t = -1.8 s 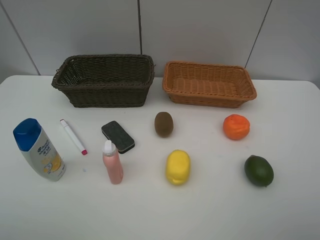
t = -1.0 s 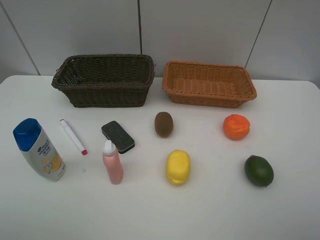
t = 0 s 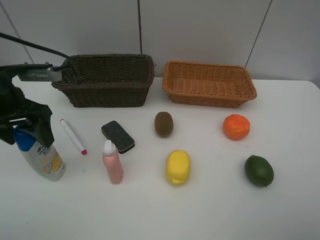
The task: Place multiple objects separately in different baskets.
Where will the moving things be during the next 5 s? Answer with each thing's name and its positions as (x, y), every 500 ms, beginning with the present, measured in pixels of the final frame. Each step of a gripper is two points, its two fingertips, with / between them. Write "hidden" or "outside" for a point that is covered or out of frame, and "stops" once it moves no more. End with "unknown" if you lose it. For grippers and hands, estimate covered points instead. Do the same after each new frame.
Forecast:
white shampoo bottle with blue cap: (39, 149) (39, 149) (41, 149) (34, 152) (31, 126) (59, 58) (79, 53) (88, 67) (102, 79) (115, 87) (115, 87)
left gripper: (12, 144)/(50, 147) (16, 141)/(54, 144) (21, 140)/(65, 145) (11, 140)/(52, 143) (7, 114)/(47, 116) (41, 45)/(71, 47) (66, 41)/(88, 43) (75, 54)/(97, 53) (69, 36)/(96, 30) (32, 45)/(69, 35) (12, 116)/(54, 105)

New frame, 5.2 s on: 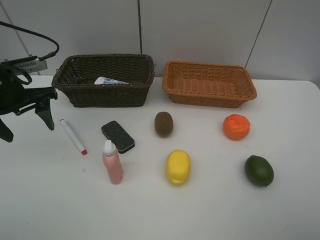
white marker with pink cap: (74, 136) (74, 136) (74, 136) (74, 136) (74, 136) (74, 136) (69, 139) (64, 120) (63, 95) (73, 82) (81, 72)
left gripper: (10, 142)/(53, 130) (37, 146)/(69, 129) (47, 149)/(76, 132) (52, 145)/(79, 129) (58, 142)/(84, 126) (58, 143)/(85, 128) (63, 142)/(78, 135) (61, 122)/(70, 119) (58, 94)/(68, 92) (66, 72)/(75, 70) (69, 58)/(84, 56)

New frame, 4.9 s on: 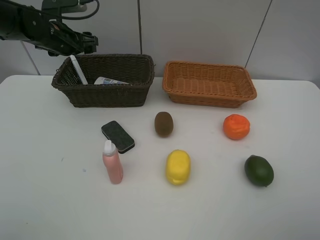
pink bottle with white cap: (113, 163) (113, 163) (113, 163) (113, 163) (113, 163) (113, 163) (113, 162) (112, 150) (117, 51) (116, 65) (118, 71)
left gripper: (71, 55)/(80, 53) (60, 75)/(90, 71) (40, 114)/(78, 109) (56, 141)/(98, 144) (76, 151)/(117, 154) (89, 160)/(127, 163) (96, 168)/(124, 170) (102, 156)/(119, 157) (108, 54)/(124, 52) (102, 58)/(128, 54) (98, 65)/(125, 59)

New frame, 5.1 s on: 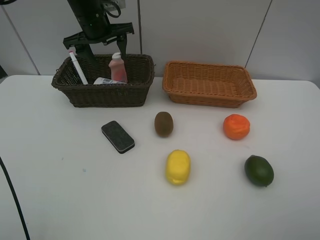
black whiteboard eraser: (118, 136) (118, 136) (118, 136) (118, 136) (118, 136) (118, 136) (118, 136) (118, 136) (117, 135) (117, 134) (120, 58)
left gripper: (97, 67)/(124, 59) (123, 72)/(151, 65) (127, 76)/(156, 72) (114, 86)/(144, 80) (83, 124)/(118, 119) (110, 126)/(138, 113) (109, 144)/(135, 130) (109, 144)/(133, 132) (109, 144)/(131, 133) (109, 144)/(130, 135) (110, 66)/(133, 60)

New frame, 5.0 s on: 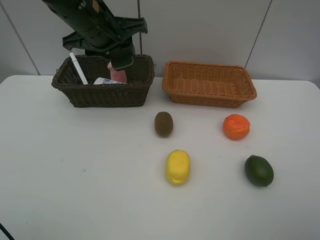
black whiteboard eraser: (120, 52) (98, 43) (101, 56) (99, 79) stops
left gripper: (110, 59)/(133, 54) (89, 53)/(108, 50) (94, 67)/(110, 65) (90, 67)/(116, 63) (78, 56)/(108, 56) (54, 58)/(85, 58) (24, 73)/(53, 72) (5, 100)/(21, 100) (0, 133)/(1, 133) outside outside

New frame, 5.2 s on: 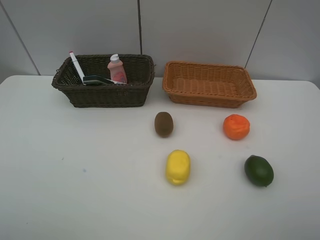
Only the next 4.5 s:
right gripper: outside outside outside outside outside outside (225, 118)/(255, 120) (223, 124)/(253, 124) (221, 129)/(249, 129) (218, 129)/(246, 128)

